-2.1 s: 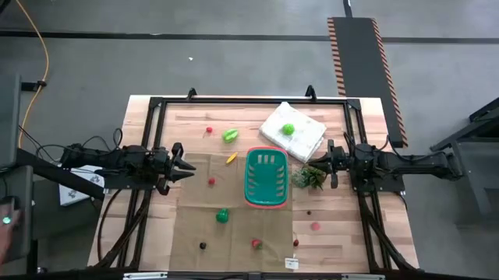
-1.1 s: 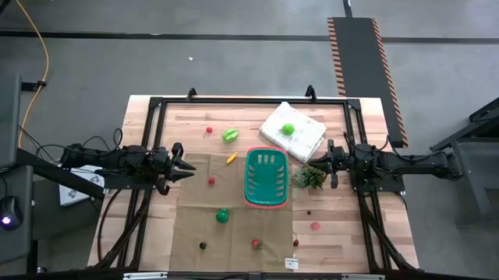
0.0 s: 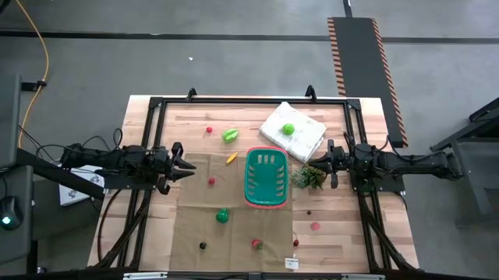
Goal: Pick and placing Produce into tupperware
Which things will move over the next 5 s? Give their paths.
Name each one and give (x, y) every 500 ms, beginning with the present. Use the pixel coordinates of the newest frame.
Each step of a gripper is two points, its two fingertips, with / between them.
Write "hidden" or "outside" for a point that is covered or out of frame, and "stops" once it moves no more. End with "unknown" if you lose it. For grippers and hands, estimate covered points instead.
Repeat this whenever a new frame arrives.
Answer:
robot's left gripper: (196, 170)/(194, 174) (196, 171)/(194, 172) (196, 167)/(195, 168) (197, 161)/(196, 162) (197, 160)/(196, 160) (197, 160)/(196, 160) (197, 160)/(196, 161) (197, 162)/(196, 162) (197, 164)/(195, 164) stops
robot's right gripper: (308, 164)/(308, 164) (308, 162)/(308, 162) (310, 147)/(310, 147) (342, 109)/(342, 109) (339, 96)/(344, 92) (322, 97)/(329, 93) (310, 99)/(317, 97) (297, 115)/(306, 110) (287, 113)/(299, 109) (284, 123)/(295, 119) (282, 126)/(294, 122)

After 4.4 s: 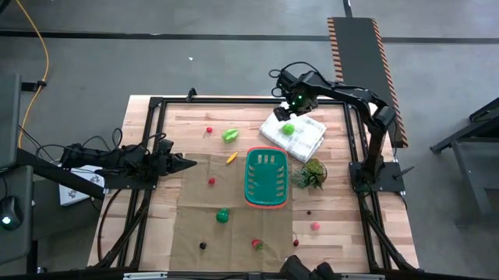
robot's right gripper: (284, 121)/(295, 117) (283, 127)/(295, 123) (281, 126)/(294, 124) (281, 127)/(294, 128) (284, 129)/(298, 131) (281, 125)/(293, 129) (282, 126)/(295, 130) (281, 129)/(293, 133) stops

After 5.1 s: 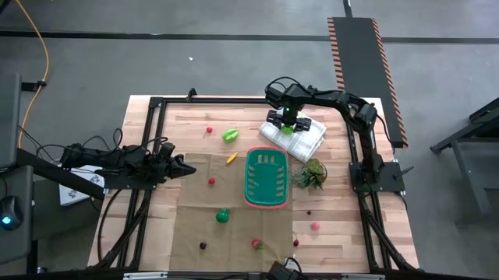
round light green fruit: (287, 129) (287, 127) (286, 125) (277, 124) (261, 123) (255, 137) (257, 161) (263, 157) (260, 145) hidden hidden
robot's right gripper: (280, 130)/(292, 133) (281, 130)/(291, 133) (280, 128)/(291, 131) (272, 123)/(283, 125) (250, 116)/(259, 118) (247, 153)/(251, 147) (256, 170)/(257, 160) (261, 166)/(264, 155) (259, 154)/(262, 142) (260, 170)/(261, 158) (261, 179)/(262, 167)

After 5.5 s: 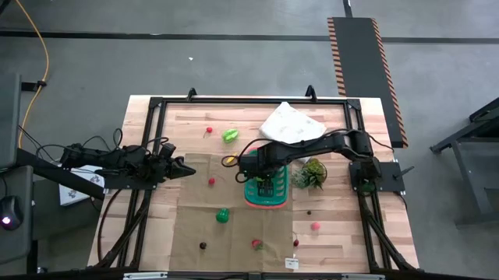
robot's left gripper: (195, 173)/(194, 174) (195, 173)/(194, 174) (195, 173)/(194, 174) (195, 173)/(194, 174) (195, 173)/(194, 174) (195, 173)/(194, 174) (196, 172)/(194, 173) (184, 144)/(181, 146) (156, 115)/(156, 120) (162, 107)/(166, 118) (187, 109)/(193, 120)
robot's right gripper: (263, 185)/(263, 173) (264, 185)/(265, 173) (264, 186)/(265, 175) (264, 188)/(266, 174) (262, 183)/(265, 169) (259, 141)/(270, 129) (289, 123)/(302, 117) (274, 118)/(285, 110) (281, 107)/(292, 100) (275, 109)/(287, 101) (274, 117)/(284, 107)

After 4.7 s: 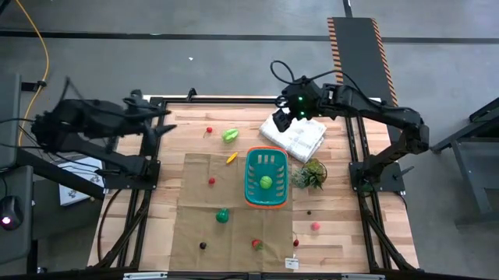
robot's left gripper: (175, 113)/(179, 126) (192, 104)/(199, 114) (207, 95)/(213, 103) (211, 101)/(216, 109) (217, 103)/(222, 110) (219, 105)/(225, 111) (221, 112)/(227, 118) (220, 114)/(229, 123) (224, 125)/(232, 136) (224, 129)/(232, 139) (228, 128)/(235, 138)
robot's right gripper: (273, 116)/(283, 107) (275, 117)/(283, 107) (280, 119)/(288, 108) (287, 112)/(295, 102) stops

